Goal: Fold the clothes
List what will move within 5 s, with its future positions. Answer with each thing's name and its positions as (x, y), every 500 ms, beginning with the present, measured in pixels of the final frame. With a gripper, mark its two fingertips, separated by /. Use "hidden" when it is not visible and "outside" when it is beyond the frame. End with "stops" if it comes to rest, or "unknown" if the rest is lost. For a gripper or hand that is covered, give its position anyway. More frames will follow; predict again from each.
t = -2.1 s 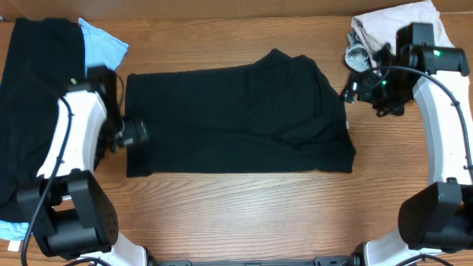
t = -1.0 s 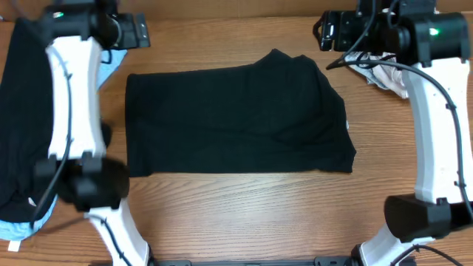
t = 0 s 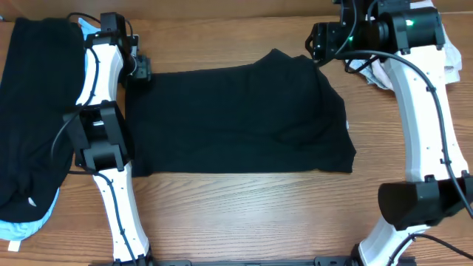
black t-shirt: (241, 118) (240, 119) (240, 120) (239, 120) (239, 120) (239, 120) (239, 120) (239, 127) (239, 135) stops
robot's left gripper: (128, 78)/(146, 76) (136, 79)/(136, 79) (134, 86)/(135, 86) (134, 86)/(135, 86) (134, 86)/(134, 86) (134, 86)/(135, 86) (134, 86)/(135, 86) (135, 101)/(135, 101) (128, 97)/(128, 97) (130, 90)/(130, 90) (134, 91)/(135, 91)
robot's right gripper: (306, 48)/(333, 48) (296, 42)/(320, 41) (271, 40)/(296, 37) (263, 54)/(281, 51) (265, 53)/(281, 50) (274, 55)/(279, 55) (283, 42)/(283, 42) (295, 80)/(295, 80) (304, 100)/(304, 100) stops

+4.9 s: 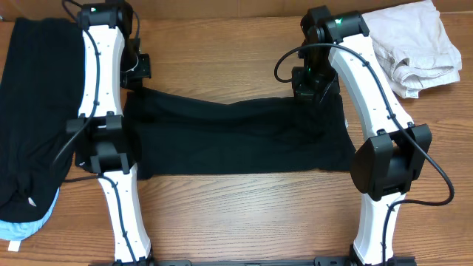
robot's left gripper: (138, 89)/(138, 89) (130, 124)/(130, 124) (136, 150)/(136, 150) (138, 153)/(139, 153) (137, 148)/(139, 148) (129, 148)/(141, 147) (126, 148)/(141, 146) stops
robot's right gripper: (304, 103)/(305, 103) (303, 102)/(303, 102) (303, 108)/(303, 108) (303, 128)/(303, 128) (297, 147)/(308, 148) (316, 133)/(329, 135) (323, 139)/(327, 140) (334, 143)/(334, 143) (330, 141)/(341, 143) (326, 121)/(337, 124) (334, 109)/(347, 113)

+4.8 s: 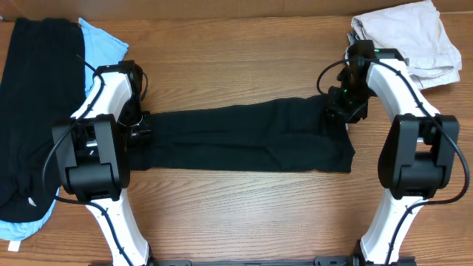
robot's left gripper: (126, 145)/(142, 143) (126, 144)/(142, 142) (126, 144)/(142, 142) (127, 144)/(141, 142) (128, 142)/(141, 140) (127, 141)/(142, 139) (112, 135)/(147, 130) (118, 109)/(153, 100) (121, 111)/(153, 103) (126, 129)/(151, 122) (139, 135)/(151, 132)
robot's right gripper: (326, 118)/(338, 121) (328, 108)/(340, 112) (326, 119)/(329, 120) (327, 104)/(327, 104) (333, 90)/(333, 90) (338, 91)/(339, 91) (329, 101)/(352, 113) (342, 101)/(369, 113) stops

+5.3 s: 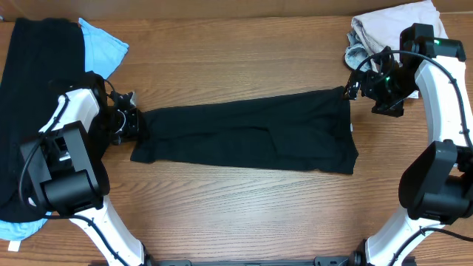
black t-shirt: (250, 132) (238, 129) (225, 126) (235, 127) (244, 128) (251, 129) stops
robot's left gripper: (147, 136)/(148, 136) (134, 122)/(135, 122) (121, 103)/(121, 103) (166, 96)/(167, 96) (200, 97)/(201, 98) (208, 111)/(210, 111) (212, 112)/(212, 112) (215, 111)/(215, 111) (216, 112)/(242, 117) (196, 110)/(210, 113) (203, 109)/(212, 111)
robot's right gripper: (341, 98)/(372, 110) (342, 95)/(342, 95) (315, 111)/(316, 111) (321, 102)/(321, 102) (340, 77)/(341, 77) (340, 77)/(341, 78) (340, 77)/(341, 78) (340, 77)/(341, 78) (341, 77)/(342, 78) (341, 79)/(342, 79) (320, 105)/(348, 119)

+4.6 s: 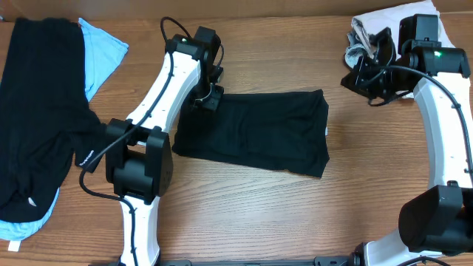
black t-shirt: (253, 130) (253, 130) (253, 130) (252, 130) (262, 129) (289, 127) (286, 127) (261, 129) (238, 131) (214, 133) (214, 133)
robot's left gripper: (201, 110)/(207, 112) (201, 108)/(214, 111) (192, 106)/(223, 114) (192, 107)/(223, 115) (191, 107)/(221, 115) (162, 104)/(195, 108) (126, 97)/(162, 96) (132, 91)/(166, 89) stops
robot's right gripper: (342, 84)/(344, 85) (318, 110)/(346, 123) (312, 128)/(338, 137) (306, 127)/(325, 135) (289, 134)/(294, 135) (331, 132)/(331, 133) (325, 99)/(326, 99) (249, 117)/(250, 117) (235, 125)/(236, 125) (202, 123)/(215, 118) (186, 143)/(206, 133)

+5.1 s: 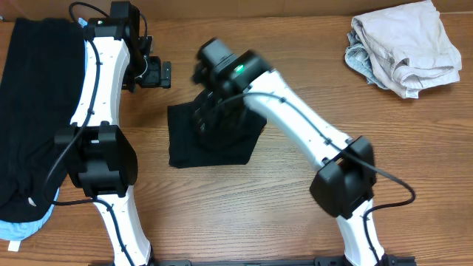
black t-shirt: (214, 130) (214, 130) (212, 131) (203, 139) (195, 146) (195, 145) (195, 145) (191, 135) stops
robot's left gripper: (132, 88)/(167, 85) (132, 88)/(167, 85) (132, 85)/(167, 82) (126, 85)/(161, 81) (126, 84)/(160, 80) (126, 83)/(160, 79) (116, 83)/(152, 79) (73, 91)/(107, 76) (80, 88)/(113, 74) (73, 88)/(106, 72) (73, 89)/(106, 73)
robot's right gripper: (199, 127)/(219, 118) (226, 131)/(243, 125) (217, 133)/(217, 133) (164, 190)/(176, 176) (215, 128)/(229, 124) (223, 119)/(236, 116) (220, 119)/(220, 119) (184, 85)/(185, 85) (142, 125)/(160, 117) (182, 93)/(201, 88) (172, 130)/(189, 123)

